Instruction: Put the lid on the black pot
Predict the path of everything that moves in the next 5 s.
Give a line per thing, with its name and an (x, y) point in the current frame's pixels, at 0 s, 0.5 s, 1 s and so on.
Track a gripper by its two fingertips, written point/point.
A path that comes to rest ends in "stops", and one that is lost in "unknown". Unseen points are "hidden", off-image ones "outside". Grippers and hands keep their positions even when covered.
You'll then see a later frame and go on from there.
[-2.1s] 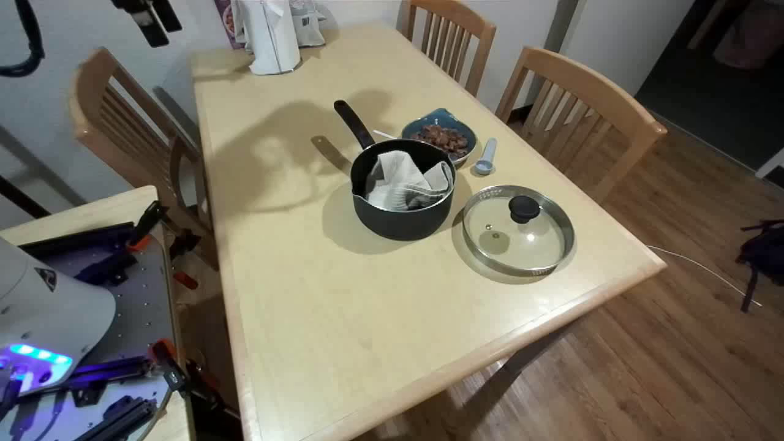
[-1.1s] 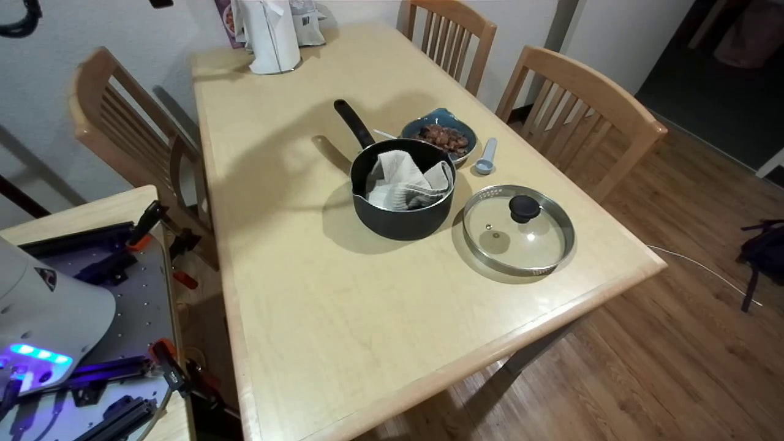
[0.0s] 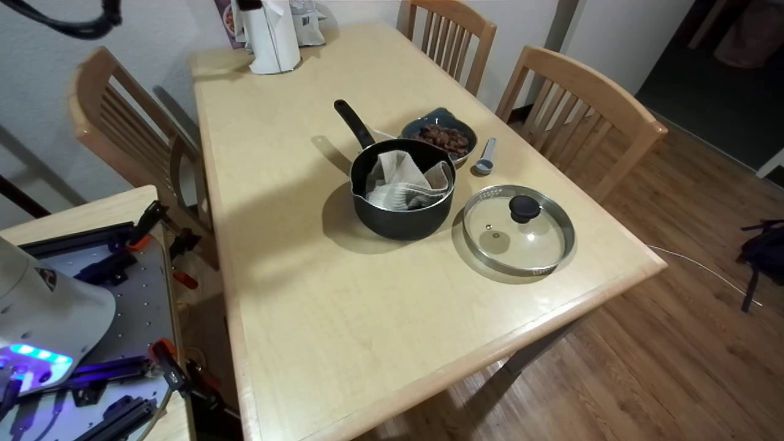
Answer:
gripper: (253, 9)/outside (357, 51)/(350, 11) (370, 74)/(356, 36) (429, 123)/(398, 85) (538, 157)/(494, 119) (561, 230)/(520, 189) (567, 205)/(518, 173) (562, 233)/(515, 205) (554, 201)/(509, 178) (539, 183)/(497, 163) (534, 200)/(494, 178)

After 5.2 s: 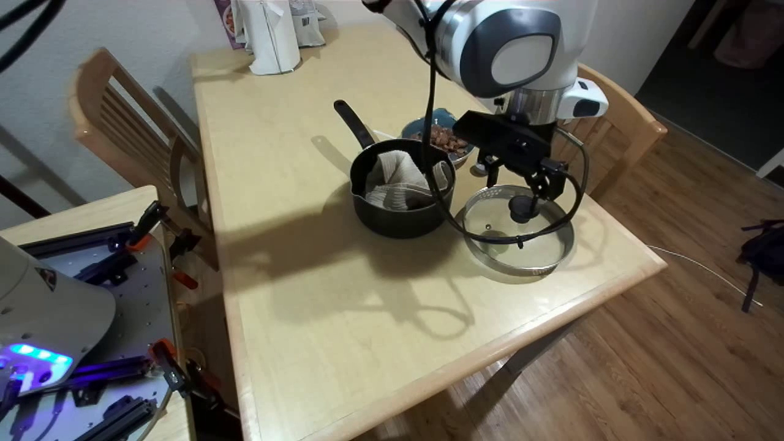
glass lid with black knob: (518, 229) (518, 229) (518, 229) (518, 229) (518, 229) (518, 229) (518, 227) (517, 227) (533, 198) (542, 172) (504, 162)
gripper: (533, 211)/(494, 188) (539, 219)/(500, 196) (534, 217)/(499, 188) (535, 214)/(501, 184) (532, 226)/(498, 196) (536, 226)/(507, 202) (535, 223)/(513, 206) (533, 222)/(511, 205) (550, 192)/(526, 175) (561, 161)/(533, 147) (537, 120)/(507, 111)

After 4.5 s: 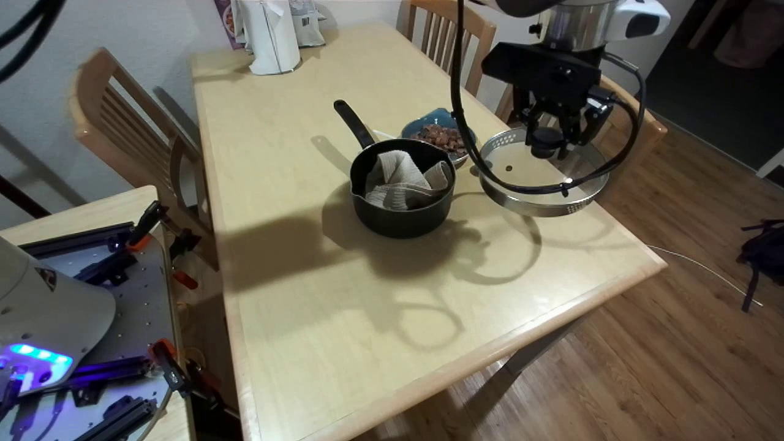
glass lid with black knob: (543, 170) (501, 161) (460, 152) (420, 145) (390, 146) (391, 155) (397, 166) (398, 171) stops
gripper: (561, 158)/(533, 145) (534, 119)/(504, 109) (487, 122)/(460, 112) (434, 132)/(409, 122) (404, 132)/(379, 123) (410, 146)/(384, 138) (413, 155)/(387, 146) (418, 154)/(392, 146) (414, 158)/(389, 149) (414, 166)/(390, 156) (422, 166)/(392, 155)

